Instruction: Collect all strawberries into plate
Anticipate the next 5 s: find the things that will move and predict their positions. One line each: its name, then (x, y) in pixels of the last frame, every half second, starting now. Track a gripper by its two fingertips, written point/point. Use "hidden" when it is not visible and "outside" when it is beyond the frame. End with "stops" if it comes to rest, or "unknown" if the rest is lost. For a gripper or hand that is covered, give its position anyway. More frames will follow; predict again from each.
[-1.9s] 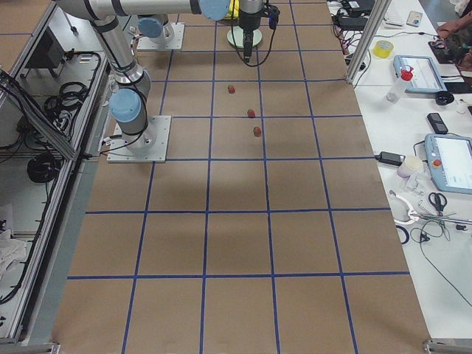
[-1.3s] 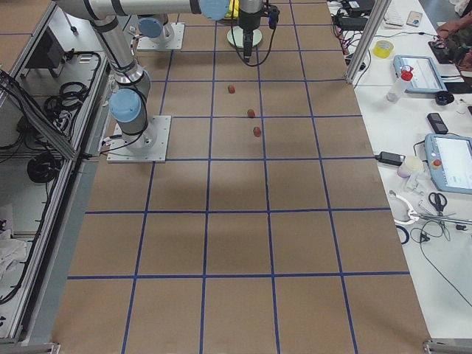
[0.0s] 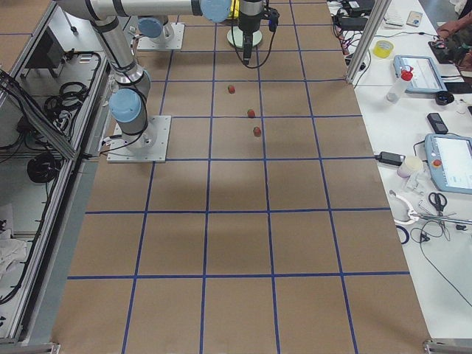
robot's right gripper: (246, 49)/(246, 64) (246, 51)/(245, 66) (247, 56)/(246, 71) (254, 72)/(252, 86) (252, 88)/(249, 102) (252, 96)/(248, 109) (254, 102)/(250, 115) (254, 105)/(250, 118) (252, 106)/(249, 118) (252, 107)/(249, 117) (251, 109)/(250, 114)

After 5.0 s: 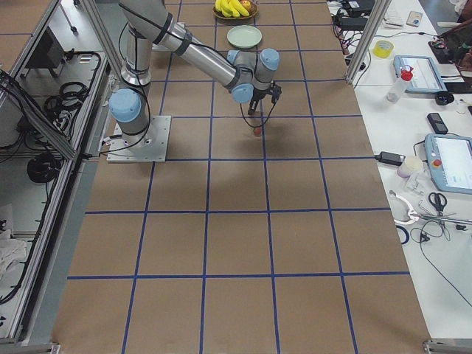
red strawberry: (251, 112) (253, 102) (253, 92) (248, 80) (243, 68) (238, 67) (233, 68) (229, 69) stops
robot's right gripper: (251, 109)/(250, 114) (254, 105)/(253, 109) (253, 87)/(251, 92) (248, 69)/(247, 74) (243, 64)/(242, 68) (239, 64)/(237, 69) (239, 64)/(237, 69) (242, 58)/(237, 71) (244, 66)/(239, 77) (239, 78)/(234, 87) (233, 85)/(228, 94)

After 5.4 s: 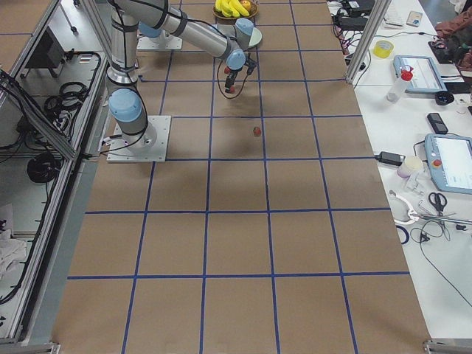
red strawberry: (232, 89) (235, 83) (237, 76) (239, 73) (240, 73) (238, 72) (234, 71) hidden hidden hidden hidden
robot's left gripper: outside outside outside/(243, 7) (237, 7)/(240, 15) (236, 10)/(240, 18) (236, 11)/(240, 19) (237, 19)/(241, 27) (234, 40)/(239, 48) (229, 54)/(233, 64) (226, 61)/(229, 71) (223, 66)/(224, 74)
robot's right gripper: (232, 85)/(227, 93) (230, 87)/(228, 91) (237, 78)/(235, 82) (239, 68)/(237, 72) (240, 66)/(238, 70) (244, 60)/(239, 70) (251, 68)/(245, 79) (257, 91)/(252, 103) (258, 109)/(255, 122) (263, 118)/(260, 131) (258, 123)/(256, 134)

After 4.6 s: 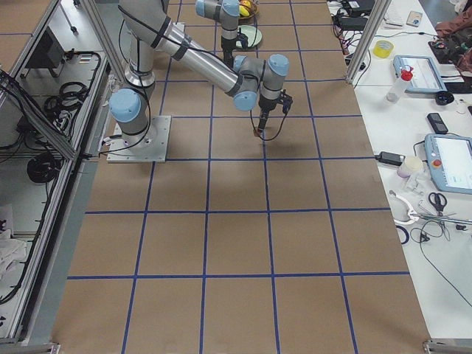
red strawberry: (257, 131) (257, 131) (257, 131) (257, 124) (258, 110) (259, 95) (251, 77) (244, 64) (238, 64) (233, 64) (229, 64)
robot's left gripper: (225, 62)/(228, 72) (223, 66)/(224, 75) (225, 68)/(226, 74) (227, 68)/(227, 72) (230, 66)/(230, 69) (242, 43)/(243, 46) (248, 27)/(249, 30) (244, 30)/(245, 33) (244, 26)/(246, 33) stops
robot's right gripper: (262, 119)/(259, 132) (258, 123)/(255, 135) (257, 125)/(254, 135) (257, 127)/(256, 132) (261, 118)/(260, 123) (259, 98)/(257, 102) (250, 71)/(248, 76) (245, 60)/(242, 64) (243, 60)/(240, 65) (244, 59)/(240, 67) (250, 55)/(245, 67)

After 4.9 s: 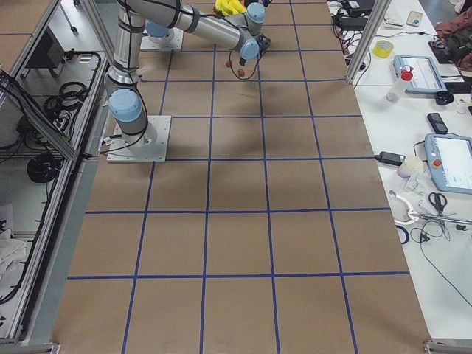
red strawberry: (229, 64) (229, 64) (229, 64) (229, 64) (229, 64) hidden hidden hidden (255, 41) stops
robot's left gripper: (247, 25)/(249, 32) (243, 32)/(245, 39) (232, 47)/(234, 56) (227, 57)/(230, 65) (227, 60)/(229, 67) (231, 61)/(231, 65) (247, 41)/(248, 44) (246, 31)/(247, 34) (244, 29)/(247, 37) (246, 41)/(251, 49) (244, 61)/(248, 70)
robot's right gripper: (247, 55)/(243, 65) (257, 64)/(254, 78) (262, 77)/(259, 91) (255, 66)/(253, 81) (257, 56)/(255, 70) (254, 52)/(252, 67) (252, 47)/(250, 63) (251, 48)/(249, 63) (249, 51)/(247, 66) stops

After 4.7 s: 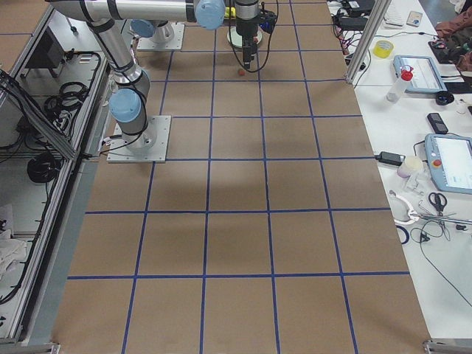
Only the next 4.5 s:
robot's left gripper: (246, 51)/(252, 59) (241, 66)/(245, 75) (242, 70)/(244, 73) (249, 48)/(250, 51) (245, 30)/(245, 33) (245, 23)/(247, 31) outside/(252, 3) outside outside outside

